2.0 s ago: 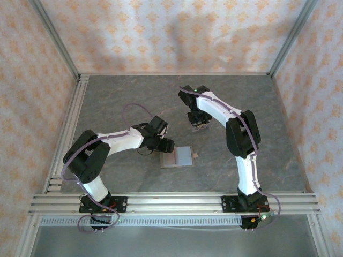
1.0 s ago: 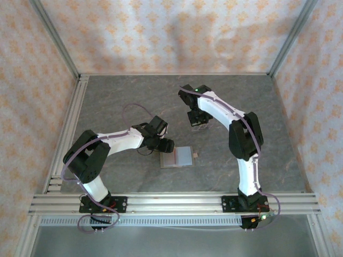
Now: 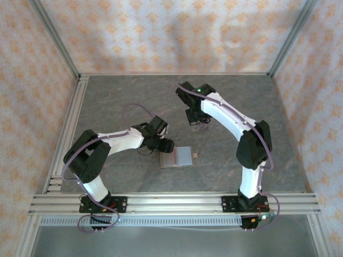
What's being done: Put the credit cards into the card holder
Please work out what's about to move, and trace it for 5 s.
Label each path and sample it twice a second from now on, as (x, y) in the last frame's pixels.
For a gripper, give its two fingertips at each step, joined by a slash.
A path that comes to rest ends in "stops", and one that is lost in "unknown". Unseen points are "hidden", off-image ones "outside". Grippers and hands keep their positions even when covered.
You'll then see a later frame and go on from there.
robot's right gripper: (201, 120)/(201, 120) (191, 140)/(191, 140) (180, 151)/(180, 151) (181, 158)/(181, 158) (181, 158)/(181, 158) (182, 162)/(182, 162) (182, 165)/(182, 165) (182, 165)/(182, 165) (181, 165)/(183, 164) (179, 163)/(182, 162) (178, 159)/(179, 159)

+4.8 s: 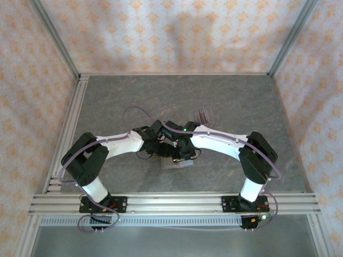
robot's left gripper: (159, 151)/(169, 153) (159, 150)/(169, 152) (164, 146)/(175, 150) (185, 150)/(193, 154) (184, 154)/(191, 158) (185, 156)/(190, 159) (182, 156)/(183, 156) (175, 155)/(175, 155) (168, 159)/(168, 159) (166, 156)/(166, 156) (163, 157)/(163, 157)
robot's right gripper: (177, 160)/(181, 159) (180, 153)/(180, 153) (194, 143)/(194, 143) (212, 135)/(212, 135) (213, 134)/(213, 134) (212, 135)/(212, 135) (212, 135)/(212, 135) (204, 140)/(204, 140) (190, 144)/(190, 144) (189, 143)/(189, 143) (189, 146)/(189, 146)

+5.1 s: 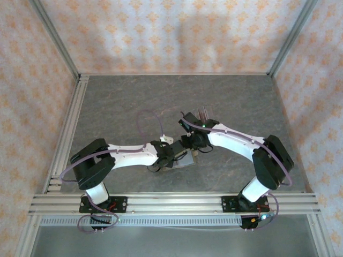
tan card holder with clear sleeves: (178, 158) (178, 158) (178, 158) (178, 158) (178, 158) (178, 158) (178, 158) (178, 159) (170, 161) stops
white credit card: hidden hidden (179, 135) (196, 127) (202, 126) (204, 127) (206, 128) (202, 131) (194, 137) hidden hidden
robot's left gripper: (163, 157)/(163, 157) (162, 158)/(162, 158) (162, 157)/(164, 158) (182, 151)/(188, 153) (185, 153)/(190, 156) (185, 155)/(190, 157) (186, 157)/(188, 158) (183, 157)/(183, 157) (175, 158)/(175, 158) stops
robot's right gripper: (188, 147)/(188, 147) (180, 149)/(180, 149) (179, 145)/(179, 145) (200, 130)/(200, 130) (208, 131)/(208, 131) (208, 132)/(208, 132) (208, 132)/(208, 132) (205, 135)/(205, 135) (197, 140)/(197, 140) (188, 142)/(188, 142) (185, 152)/(185, 152)

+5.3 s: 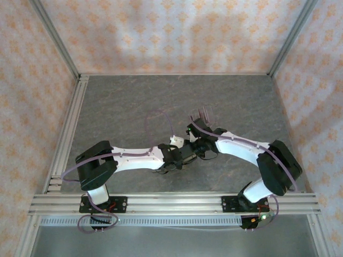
white credit card: hidden hidden (181, 152) (181, 152) (176, 146) (174, 145) (172, 145) (170, 153) (170, 159) stops
robot's left gripper: (173, 156)/(173, 156) (169, 156)/(171, 156) (154, 156)/(159, 156) (138, 153)/(149, 151) (149, 157)/(156, 156) (150, 157)/(155, 157) (151, 157)/(155, 157) (151, 157)/(155, 157) (150, 157)/(155, 157) stops
robot's right gripper: (183, 155)/(183, 155) (186, 156)/(186, 156) (186, 156)/(186, 156) (187, 155)/(187, 155) (179, 149)/(179, 149) (174, 149)/(174, 149) (172, 149)/(172, 149) (171, 154)/(171, 154) (174, 160)/(174, 160) stops

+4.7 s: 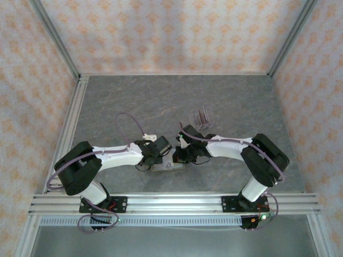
tan card holder with clear sleeves: (168, 160) (168, 160) (168, 160) (168, 160) (167, 160) (167, 160) (167, 161) (167, 160) (168, 160) (171, 159) (176, 157)
white credit card: (170, 158) (169, 159) (169, 159) (167, 160) (163, 160) (160, 161) (160, 161) (160, 160) (161, 160) (164, 159) (169, 158)
robot's left gripper: (149, 157)/(156, 157) (150, 154)/(156, 154) (153, 158)/(155, 158) (154, 157)/(155, 157) (153, 157)/(155, 157) (152, 154)/(154, 154) (152, 156)/(154, 156) (152, 157)/(154, 157) (151, 159)/(153, 159) (159, 157)/(160, 157) (160, 157)/(162, 156)
robot's right gripper: (174, 162)/(174, 162) (175, 162)/(175, 162) (173, 161)/(173, 161) (170, 162)/(170, 162) (165, 163)/(165, 163) (168, 155)/(173, 155) (173, 153)/(179, 152) (174, 157)/(179, 155) (176, 156)/(177, 155) (181, 152)/(181, 152) (173, 152)/(176, 151)

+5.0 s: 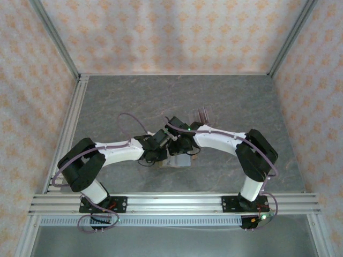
black credit card: (202, 117) (202, 117) (202, 117) hidden (202, 117) (202, 117) (202, 117) (201, 113) (190, 126) (181, 137) (177, 140)
robot's left gripper: (160, 157)/(162, 156) (158, 157)/(162, 156) (143, 157)/(151, 156) (149, 151)/(159, 150) (158, 150)/(165, 151) (157, 150)/(164, 151) stops
robot's right gripper: (172, 152)/(176, 151) (166, 151)/(172, 150) (155, 146)/(162, 146) (167, 132)/(173, 132) (198, 112)/(203, 112) (203, 112)/(207, 112) (207, 113)/(207, 113) (209, 108)/(209, 108) (194, 123)/(194, 123) (180, 137)/(180, 137) (177, 139)/(177, 139)

